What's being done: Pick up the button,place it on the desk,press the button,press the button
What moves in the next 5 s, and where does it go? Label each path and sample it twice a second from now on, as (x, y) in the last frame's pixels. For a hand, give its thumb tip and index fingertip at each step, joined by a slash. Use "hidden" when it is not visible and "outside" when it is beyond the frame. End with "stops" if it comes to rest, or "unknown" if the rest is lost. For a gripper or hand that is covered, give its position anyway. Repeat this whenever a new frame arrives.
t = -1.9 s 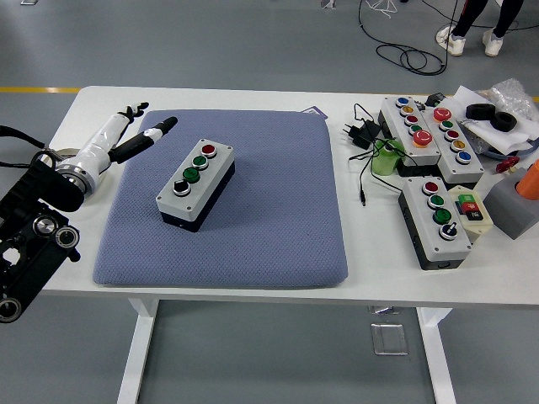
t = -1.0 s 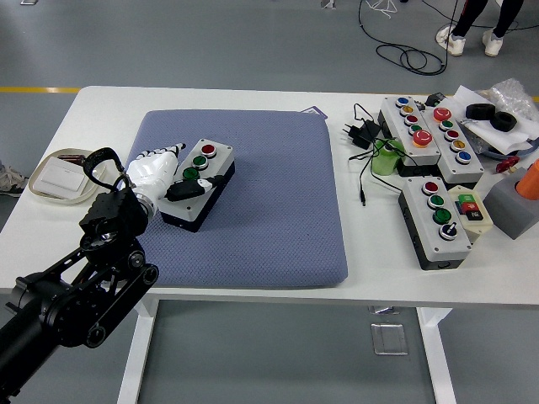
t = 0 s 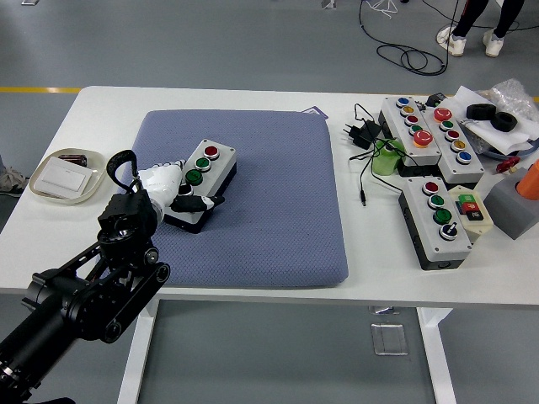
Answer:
grey four-button control box: (199, 186) (198, 184) (197, 184) (198, 183) (198, 179) (206, 173) (219, 172) (228, 181) (243, 199) (242, 209) (234, 216)
white and black robot hand: (223, 199)/(184, 162) (219, 197)/(180, 165) (216, 195)/(179, 166) (216, 192)/(179, 163) (214, 187)/(179, 159) (221, 182)/(189, 151) (226, 186)/(205, 146) (227, 196)/(220, 151) (239, 214)/(237, 167) (239, 222)/(237, 177) (229, 229)/(228, 185)

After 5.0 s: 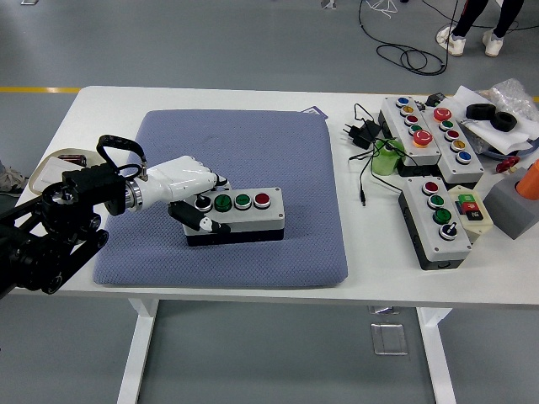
white and black robot hand: (229, 229)/(228, 185) (227, 229)/(234, 184) (219, 231)/(248, 181) (243, 204)/(260, 135) (257, 191)/(265, 125) (251, 196)/(265, 147) (236, 194)/(262, 171) (232, 202)/(259, 189) (226, 204)/(248, 194) (217, 209)/(243, 196) (216, 205)/(247, 190)

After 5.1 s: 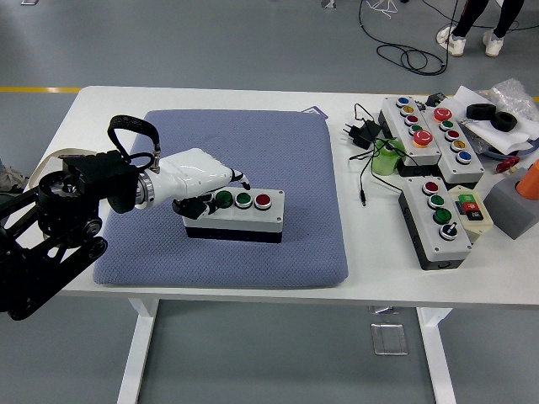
white and black robot hand: (216, 204)/(248, 189) (247, 205)/(274, 190) (245, 211)/(268, 199) (238, 215)/(261, 200) (235, 205)/(255, 185) (230, 151)/(239, 110) (171, 54)/(169, 30) (84, 34)/(96, 38) (85, 62)/(103, 72) (85, 72)/(105, 82) (76, 72)/(96, 81)

